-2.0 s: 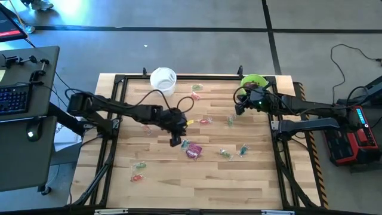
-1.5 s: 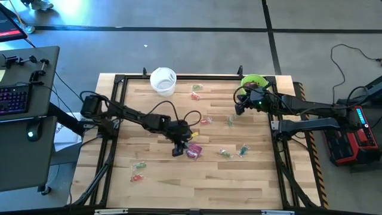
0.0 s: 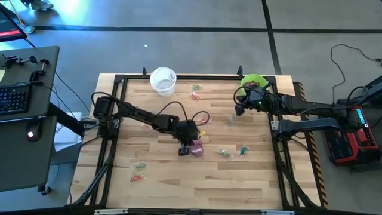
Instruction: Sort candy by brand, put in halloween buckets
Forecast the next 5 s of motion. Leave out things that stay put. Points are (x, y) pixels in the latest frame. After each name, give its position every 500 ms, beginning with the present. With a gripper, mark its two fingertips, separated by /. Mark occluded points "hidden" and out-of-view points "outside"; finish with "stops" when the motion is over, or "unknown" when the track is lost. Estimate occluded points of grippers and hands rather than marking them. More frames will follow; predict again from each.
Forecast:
purple candy packet: (196, 149) (204, 135) (211, 121) (217, 112) (220, 111) (221, 109) (220, 108) (226, 100) (242, 91) (250, 87) (251, 87)
robot's left gripper: (194, 144)/(194, 144) (206, 130)/(206, 130) (209, 114)/(209, 114) (212, 110)/(212, 110) (215, 109)/(215, 109) (217, 107)/(217, 107) (216, 106)/(216, 107) (210, 100)/(211, 105) stops
robot's right gripper: (237, 97)/(237, 97) (235, 100)/(235, 100) (230, 104)/(231, 104) (224, 108)/(225, 106) (223, 112)/(224, 109) (221, 113)/(222, 112) (220, 112)/(220, 112) (224, 105)/(225, 105) (246, 93)/(247, 93) (256, 89)/(257, 89) (254, 86)/(255, 86)

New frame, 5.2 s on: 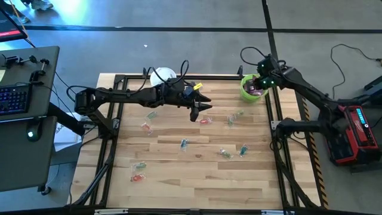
robot's left gripper: (211, 101)/(212, 106) (210, 100)/(212, 105) (207, 102)/(208, 107) (205, 98)/(206, 103) (203, 97)/(204, 101) (199, 104)/(199, 105) (180, 113)/(180, 113) (168, 115)/(168, 115) (154, 115)/(155, 116) (148, 114)/(153, 119) (147, 116)/(151, 119)
robot's right gripper: (255, 86)/(255, 86) (252, 87)/(253, 87) (252, 86)/(257, 85) (253, 85)/(256, 84) (251, 88)/(252, 88) (251, 81)/(251, 81) (236, 89)/(236, 89) (216, 105)/(216, 105) (202, 116)/(204, 112) stops

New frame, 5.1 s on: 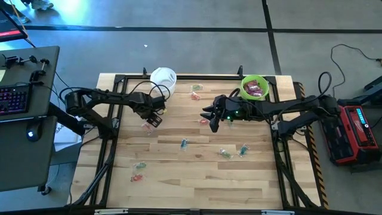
robot's left gripper: (146, 116)/(150, 119) (146, 118)/(149, 120) (148, 118)/(148, 119) (152, 112)/(152, 112) (158, 90)/(158, 90) (161, 80)/(161, 80) (163, 81)/(163, 81) (164, 80)/(164, 80) (164, 83)/(164, 83) (163, 84)/(163, 84) (164, 79)/(167, 83)

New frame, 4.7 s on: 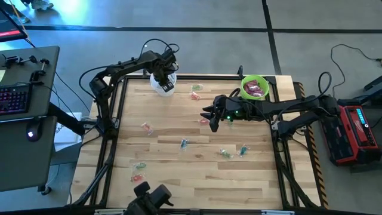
green wrapped candy: (230, 120) hidden hidden hidden hidden hidden hidden (200, 119) (197, 117) (197, 117) (196, 114)
robot's left gripper: (163, 83)/(164, 85) (168, 75)/(171, 79) (178, 77)/(181, 82) (176, 91)/(178, 96) (177, 99)/(178, 104) (178, 103)/(179, 108) (179, 108)/(180, 109) (185, 117)/(188, 117) (192, 116)/(195, 116) (197, 117)/(198, 117) (197, 115)/(197, 115)
robot's right gripper: (201, 114)/(203, 110) (211, 117)/(213, 113) (225, 122)/(231, 119) (230, 123)/(239, 122) (227, 125)/(234, 123) (230, 125)/(231, 124) (215, 122)/(215, 122) (202, 121)/(202, 121) stops

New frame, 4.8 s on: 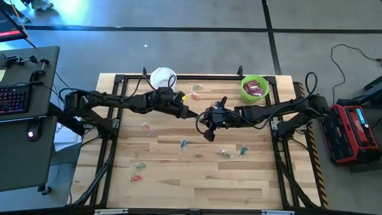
green wrapped candy: (197, 117) (194, 110) (171, 90) hidden hidden hidden hidden hidden (165, 84) stops
robot's left gripper: (197, 116)/(198, 116) (193, 106)/(193, 106) (169, 85)/(169, 85) (161, 80)/(162, 80) (162, 80)/(162, 80) (162, 82)/(163, 82) (164, 76)/(167, 79) (170, 73)/(174, 78) (168, 89)/(171, 93) (153, 112)/(155, 117) (148, 126)/(148, 132)
robot's right gripper: (200, 121)/(200, 121) (200, 121)/(202, 117) (200, 121)/(202, 116) (200, 120)/(202, 115) (200, 118)/(202, 113) stops

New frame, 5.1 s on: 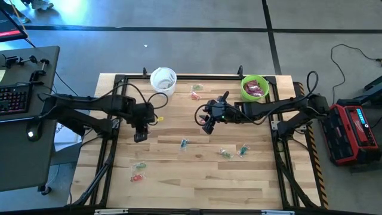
pink wrapped candy: (146, 128) hidden hidden hidden hidden hidden hidden hidden hidden hidden (164, 86)
robot's left gripper: (147, 127)/(148, 133) (143, 126)/(148, 131) (143, 126)/(148, 131) (143, 128)/(148, 132) (145, 127)/(148, 130) (157, 104)/(160, 106) (159, 78)/(162, 80) (161, 80)/(165, 83) (166, 76)/(170, 81) (163, 85)/(167, 91) (163, 98)/(166, 103)
robot's right gripper: (200, 116)/(203, 111) (200, 116)/(203, 111) (200, 116)/(203, 111) (200, 116)/(203, 111) (200, 116)/(203, 111) (200, 115)/(203, 111) (200, 115)/(203, 111) (202, 116)/(205, 112) (203, 121)/(205, 114) (210, 124)/(210, 116) (210, 123)/(210, 120)

